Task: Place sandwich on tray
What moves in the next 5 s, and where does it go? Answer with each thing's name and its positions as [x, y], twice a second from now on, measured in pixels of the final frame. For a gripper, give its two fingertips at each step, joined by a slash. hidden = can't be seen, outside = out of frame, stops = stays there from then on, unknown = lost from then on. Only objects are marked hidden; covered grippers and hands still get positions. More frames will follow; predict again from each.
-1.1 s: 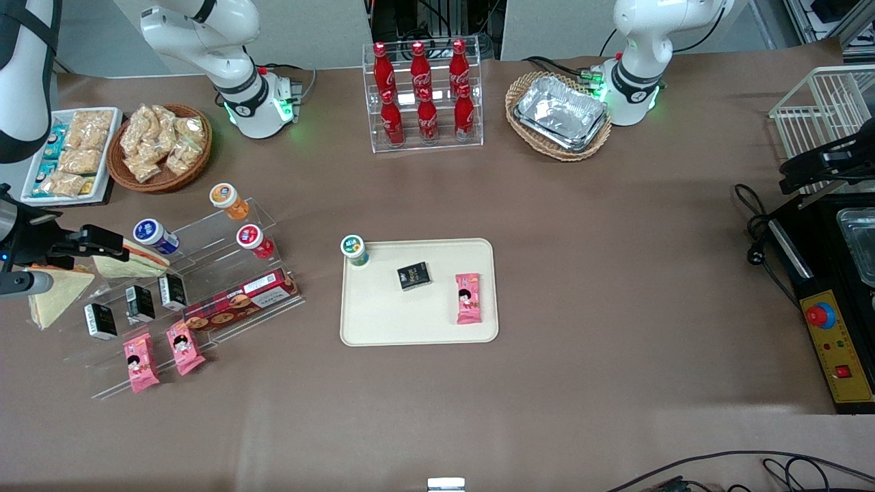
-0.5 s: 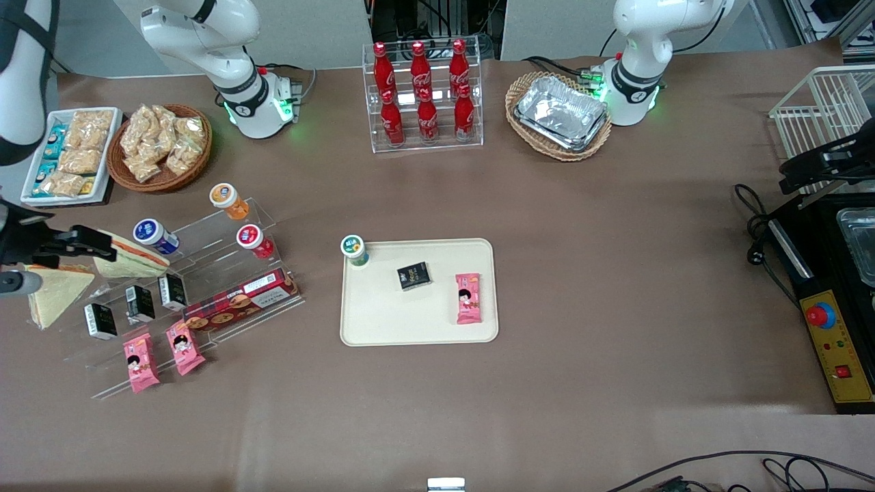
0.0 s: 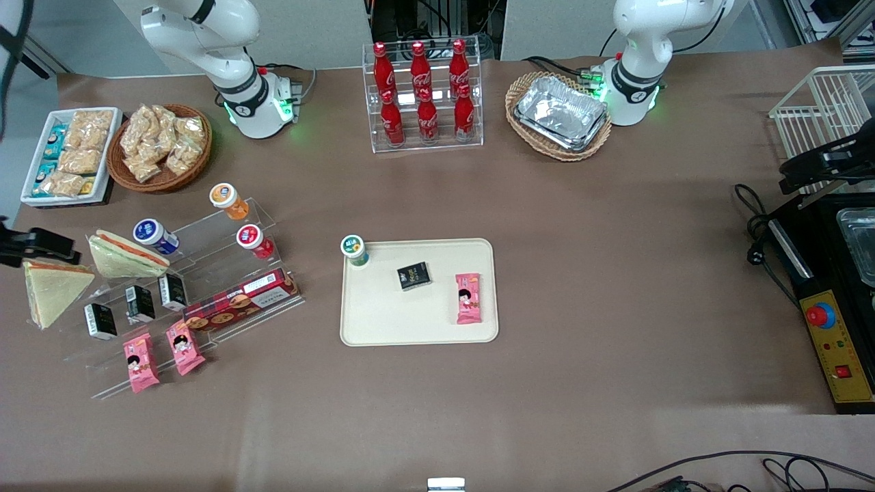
wrapped triangular sandwich: [56, 291] [56, 291] [56, 291] [56, 291] [56, 291] [54, 292] [46, 295] [38, 302] [87, 307] [186, 298] [261, 297]
gripper: [27, 262]/[79, 260] outside/[17, 250] outside/[13, 253] outside/[22, 259] [21, 261]/[48, 279] [32, 266]/[56, 281] [39, 275]/[49, 280] [7, 282]/[20, 285] [68, 285]/[84, 283] [156, 281]/[172, 272] [237, 287]/[248, 274]

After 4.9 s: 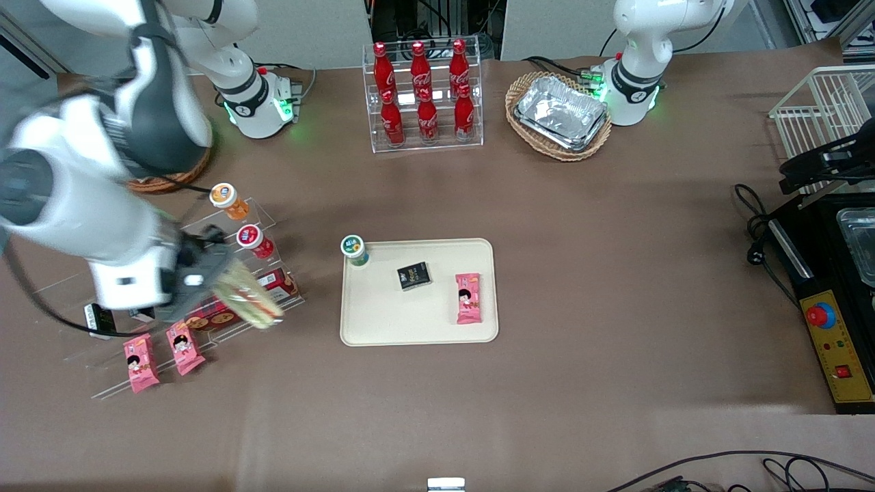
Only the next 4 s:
wrapped triangular sandwich: [246, 294] [316, 308] [378, 320] [390, 319] [402, 318] [409, 317] stops
gripper: [209, 282]/[221, 269] [309, 306]/[316, 292] [356, 313]/[359, 297] [379, 313]/[380, 298] [395, 318]/[394, 299] [390, 331]/[392, 295] [375, 309]/[380, 269] [237, 313]/[264, 270] [136, 306]/[181, 271]

